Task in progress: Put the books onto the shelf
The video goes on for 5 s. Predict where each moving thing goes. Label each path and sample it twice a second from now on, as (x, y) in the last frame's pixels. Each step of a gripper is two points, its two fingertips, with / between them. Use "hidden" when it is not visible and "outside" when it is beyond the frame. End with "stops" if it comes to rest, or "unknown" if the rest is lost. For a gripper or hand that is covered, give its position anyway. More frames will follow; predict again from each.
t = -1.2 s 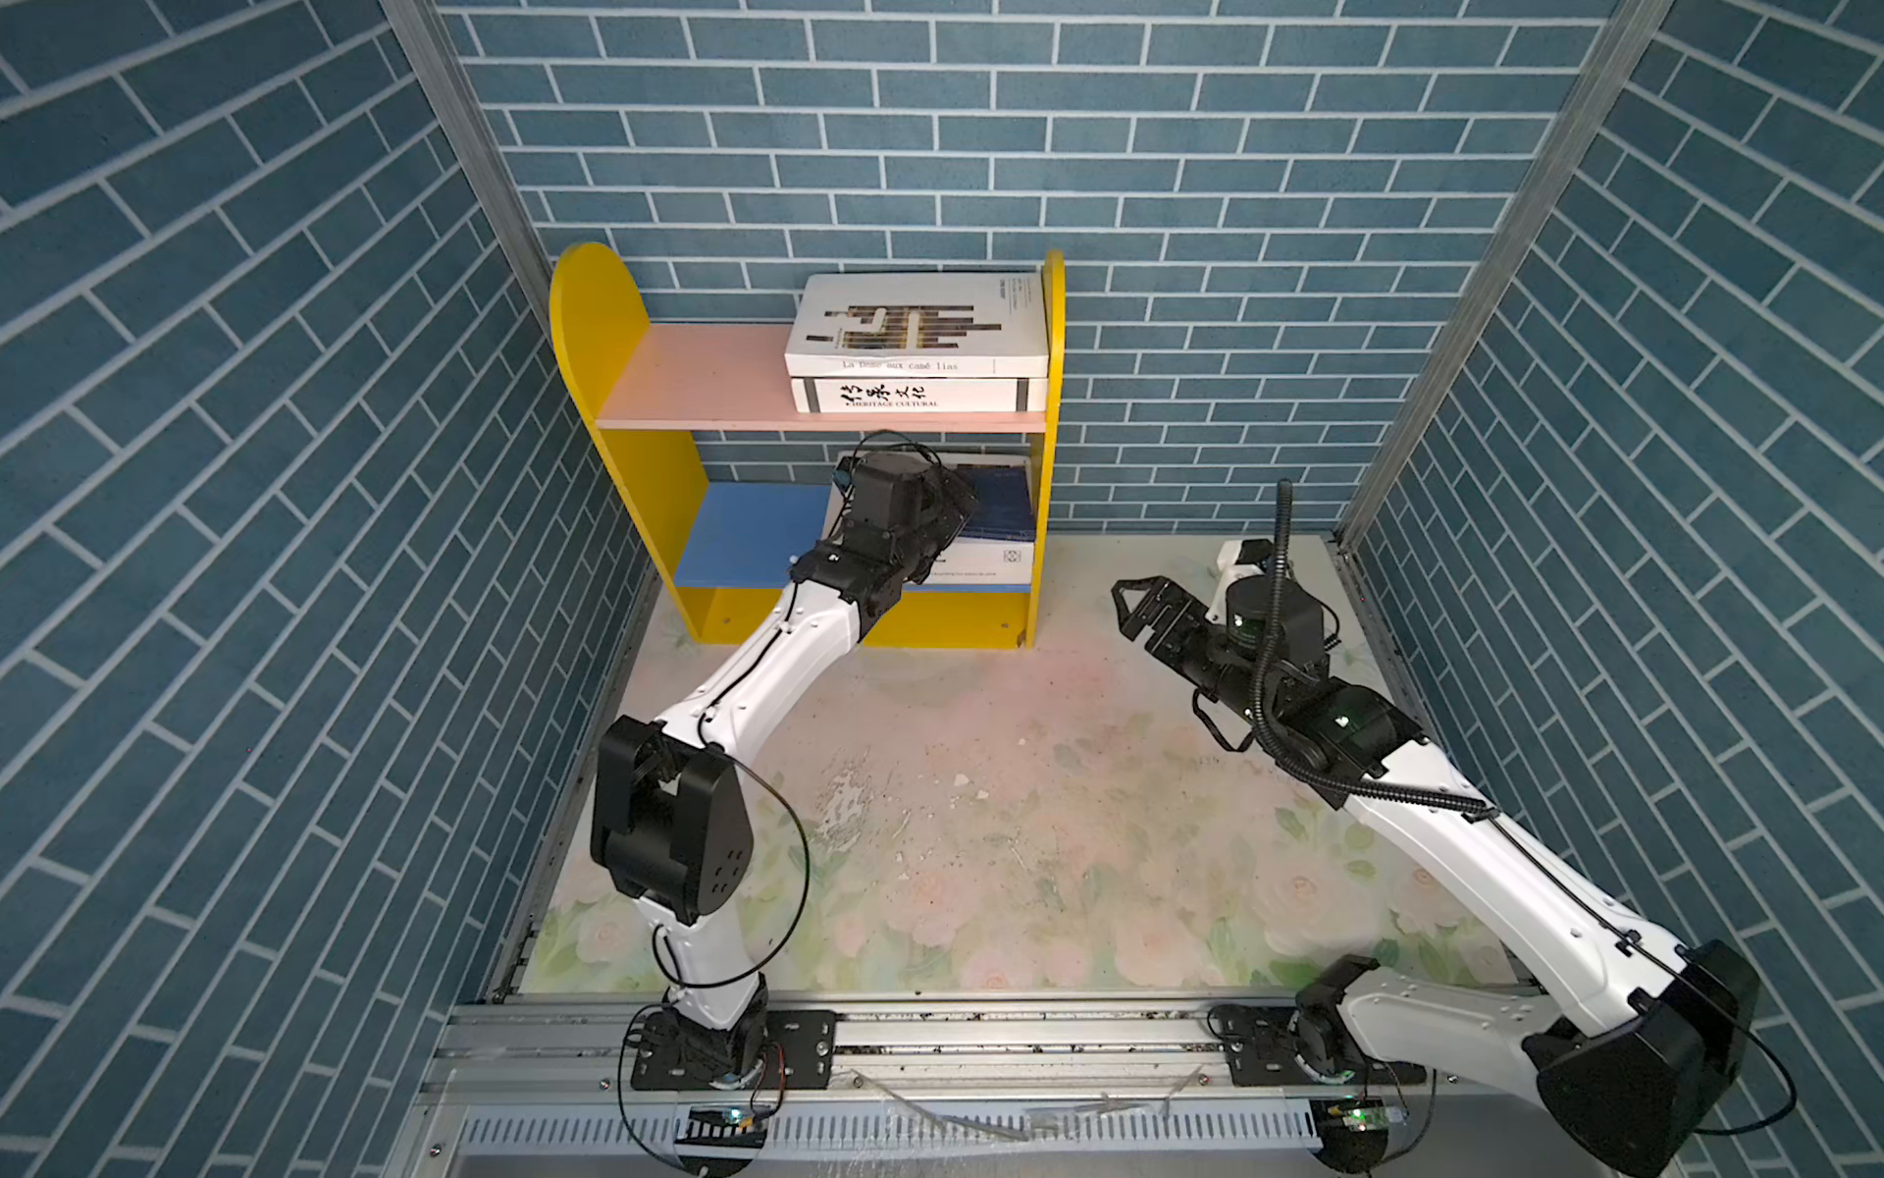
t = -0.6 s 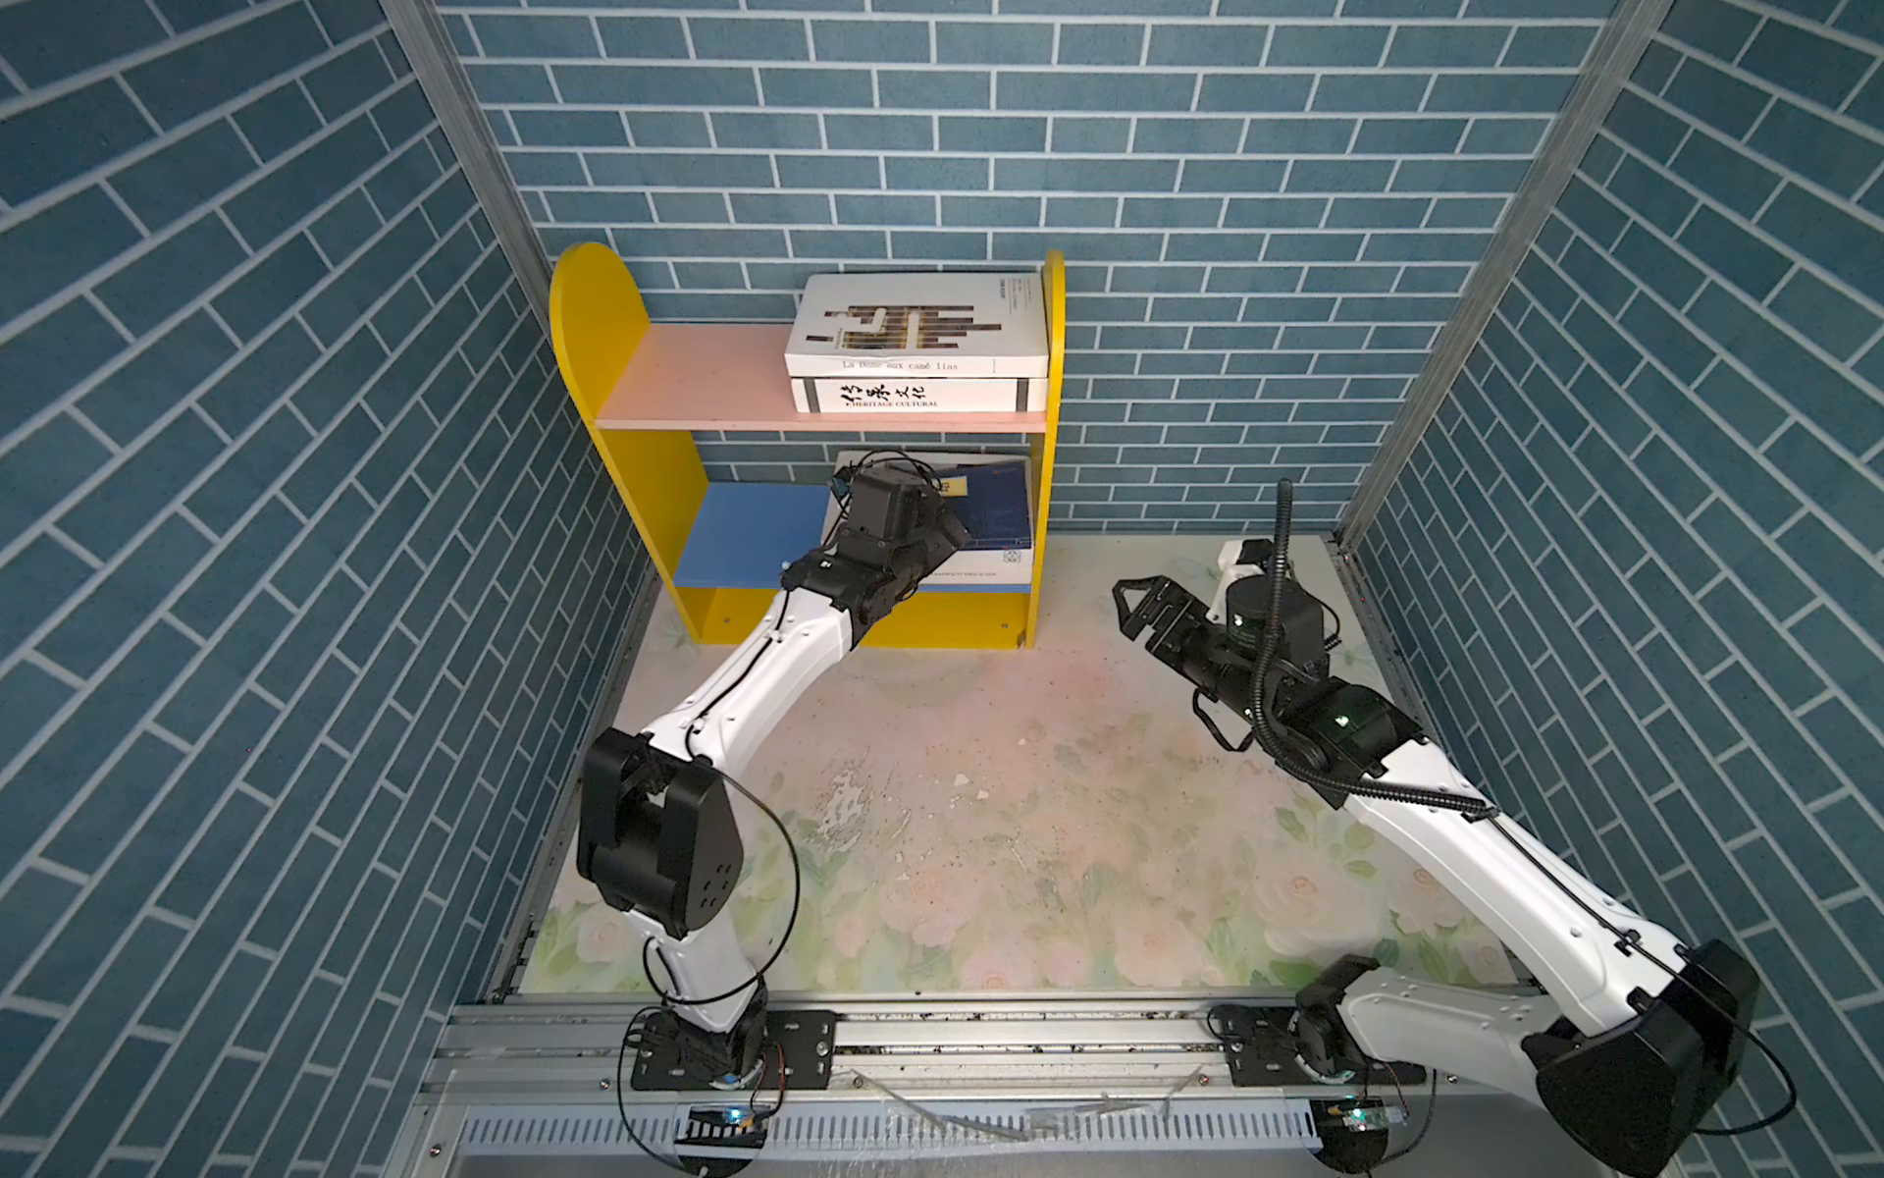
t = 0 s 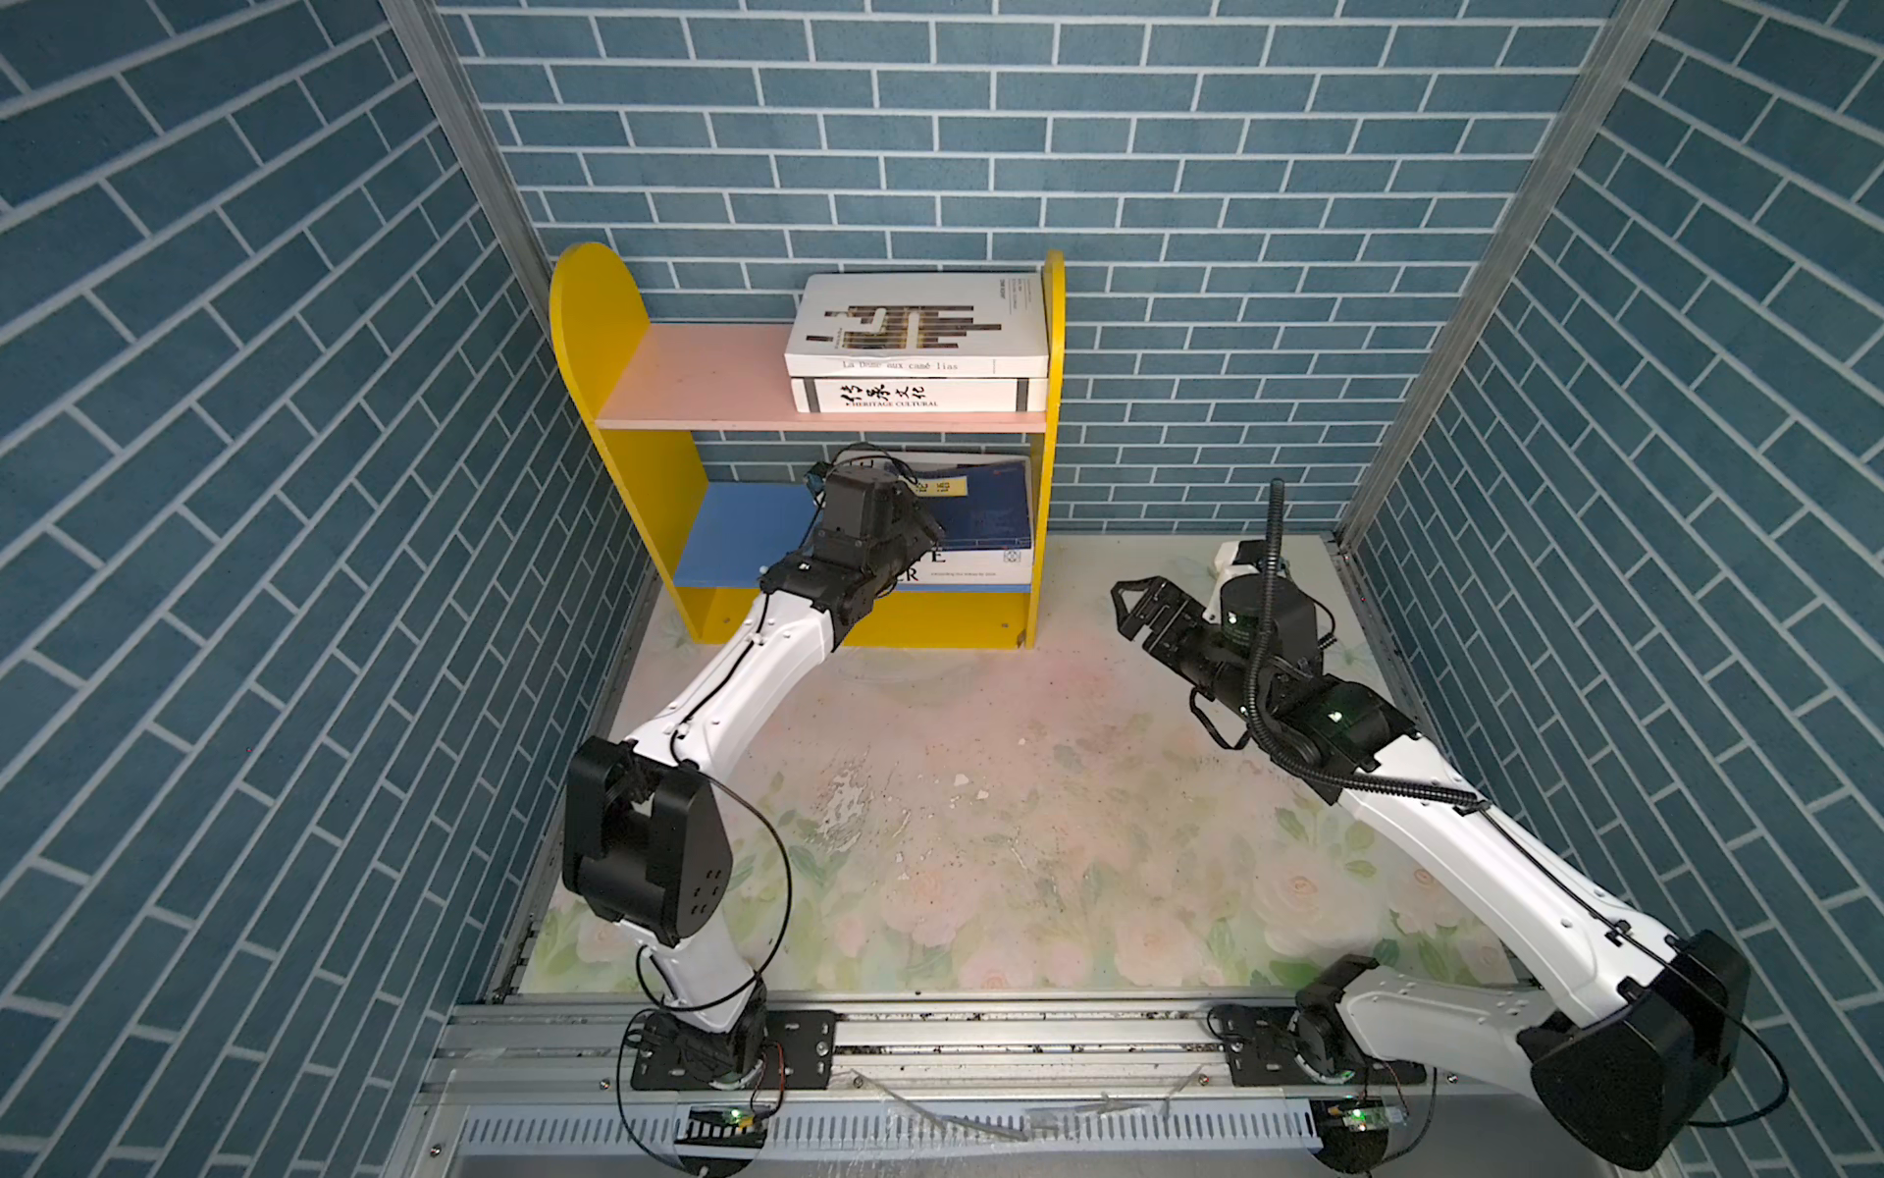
robot's left gripper: (888, 548)/(929, 510) (884, 553)/(925, 516) (892, 540)/(929, 507) (892, 538)/(935, 499) (853, 536)/(906, 489) (766, 561)/(812, 512) (813, 532)/(849, 489) (828, 527)/(863, 483) (775, 567)/(820, 522) (673, 715)/(737, 670) (666, 742)/(738, 711)
robot's right gripper: (1119, 587)/(1171, 625) (1122, 586)/(1173, 625) (1126, 590)/(1177, 630) (1130, 591)/(1182, 632) (1125, 591)/(1175, 631) (1114, 597)/(1164, 638) (1123, 591)/(1173, 632) (1136, 592)/(1188, 636) (1202, 623)/(1263, 673) (1274, 656)/(1350, 705) (1311, 684)/(1394, 734)

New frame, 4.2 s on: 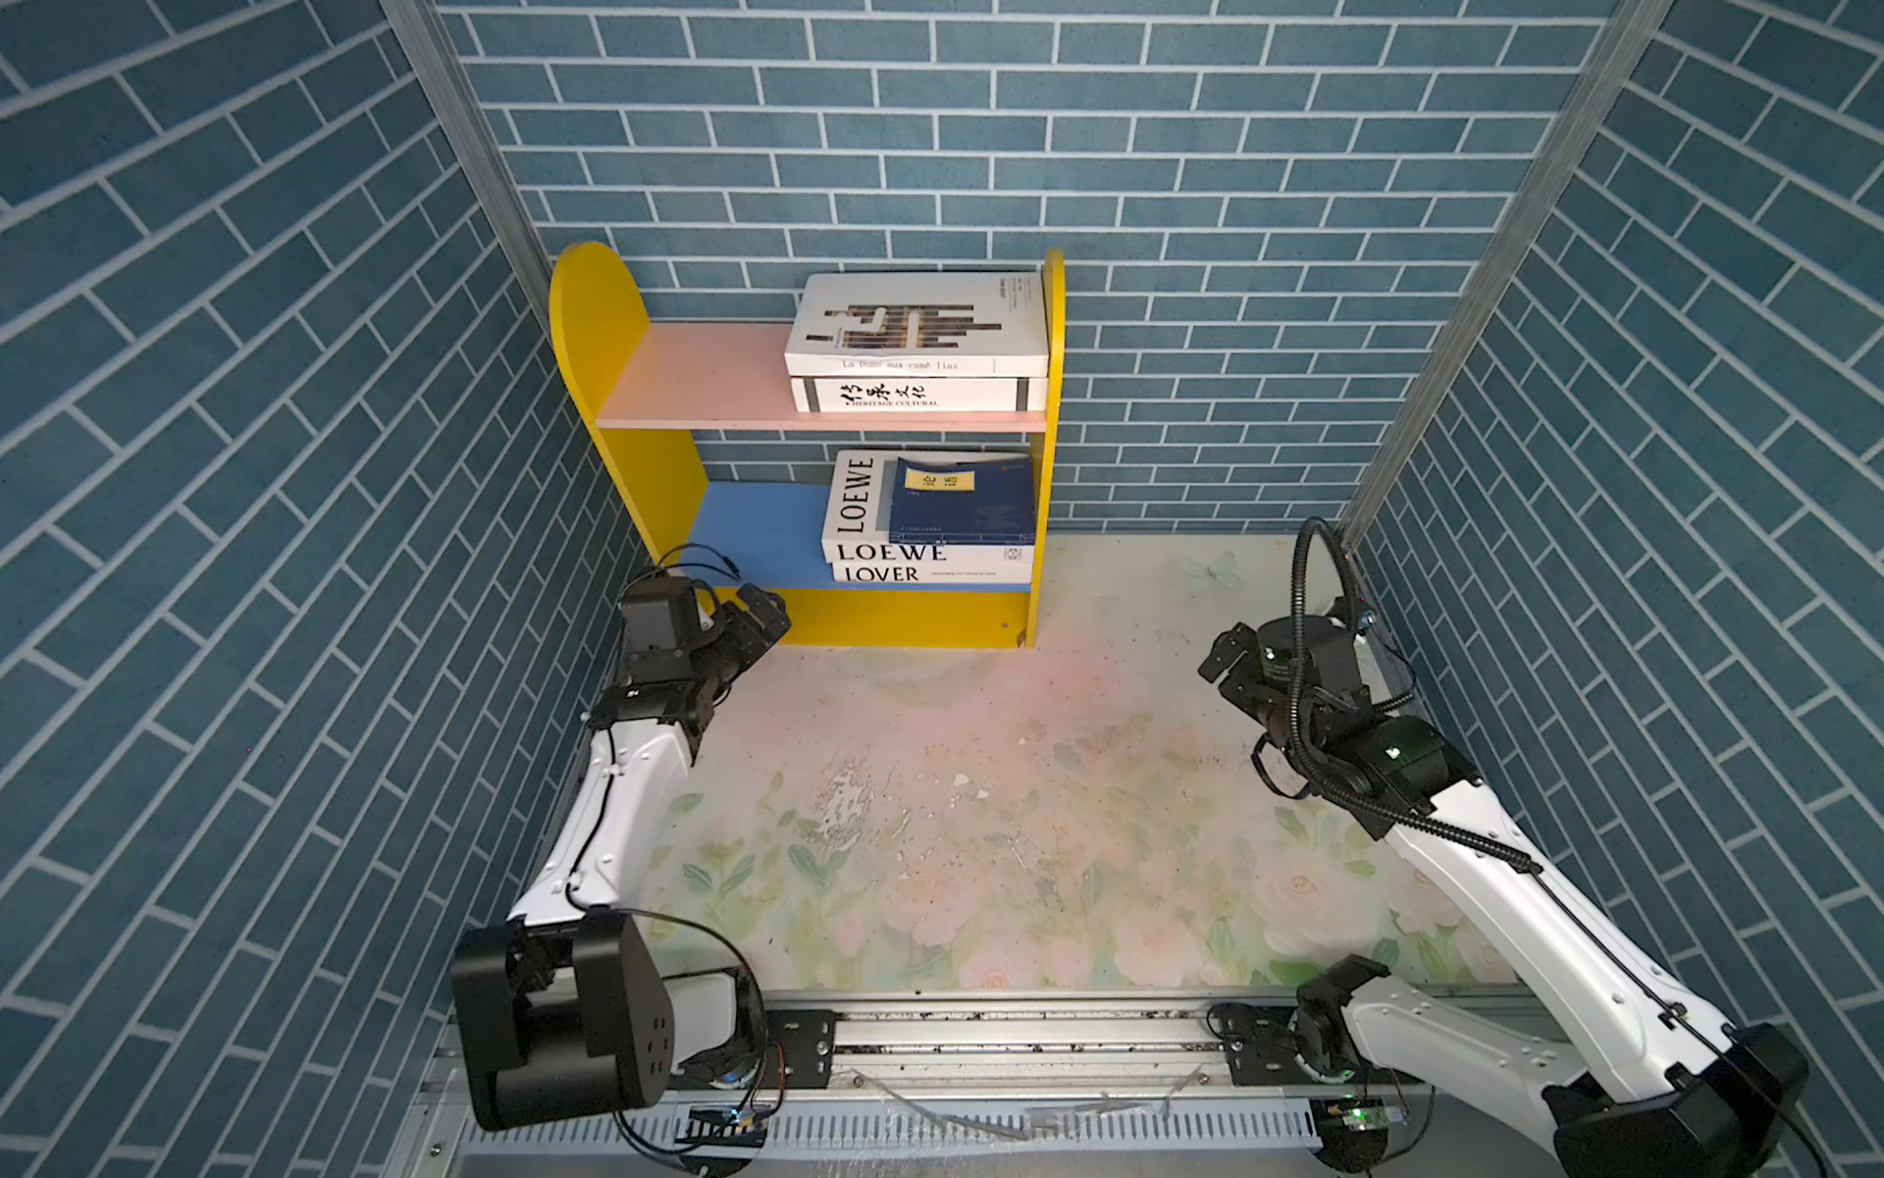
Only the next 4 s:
robot's left gripper: (731, 649)/(781, 600) (661, 743)/(732, 705) (692, 731)/(763, 710) (739, 696)/(811, 696) stops
robot's right gripper: (1224, 639)/(1291, 688) (1301, 672)/(1382, 722) (1313, 689)/(1396, 740) (1324, 692)/(1410, 741) (1317, 723)/(1404, 751) (1298, 745)/(1379, 762) (1267, 696)/(1340, 708) stops

